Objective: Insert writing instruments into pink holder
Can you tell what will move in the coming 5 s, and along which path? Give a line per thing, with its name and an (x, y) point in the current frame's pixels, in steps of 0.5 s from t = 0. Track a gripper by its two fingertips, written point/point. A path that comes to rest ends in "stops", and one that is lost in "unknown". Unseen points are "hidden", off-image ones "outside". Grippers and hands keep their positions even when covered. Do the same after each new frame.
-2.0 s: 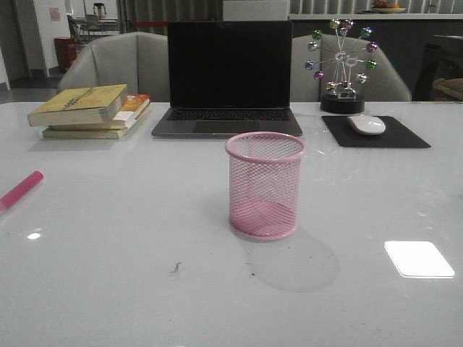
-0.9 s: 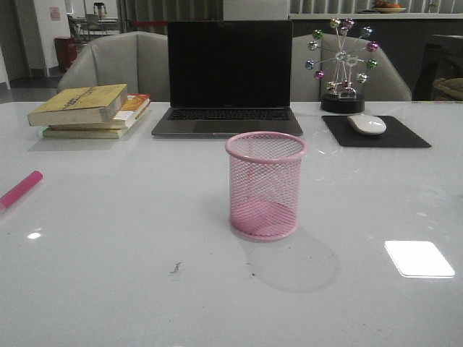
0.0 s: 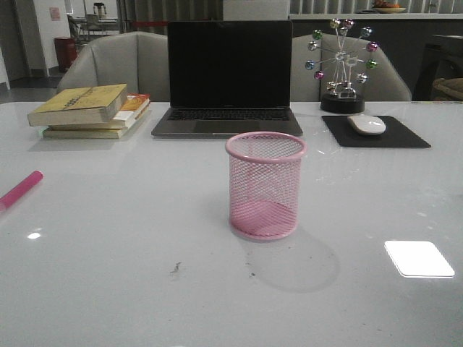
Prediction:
green pen: hidden hidden hidden hidden hidden (395, 10) (314, 7) (272, 127) (263, 169) stops
robot's right gripper: outside outside outside outside outside (444, 68)/outside outside (252, 99)/(274, 96) (265, 37)/(305, 39) outside outside

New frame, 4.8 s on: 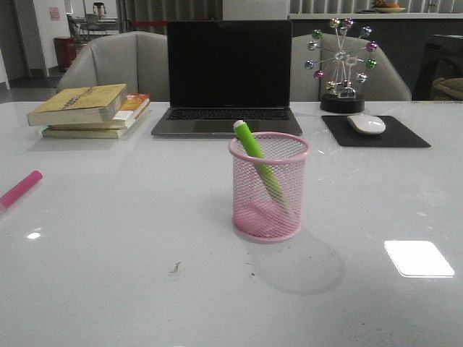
pink pen: (17, 194) (17, 194) (16, 194) (18, 185) (50, 148) (133, 150) (215, 151) (280, 159) (276, 173) stops
robot's left gripper: outside outside/(15, 172) (8, 193)/(44, 195) (19, 196)/(35, 197) (58, 99)/(73, 98) outside (288, 38)/(307, 34) (299, 97)/(333, 97) (232, 37)/(271, 42) outside outside

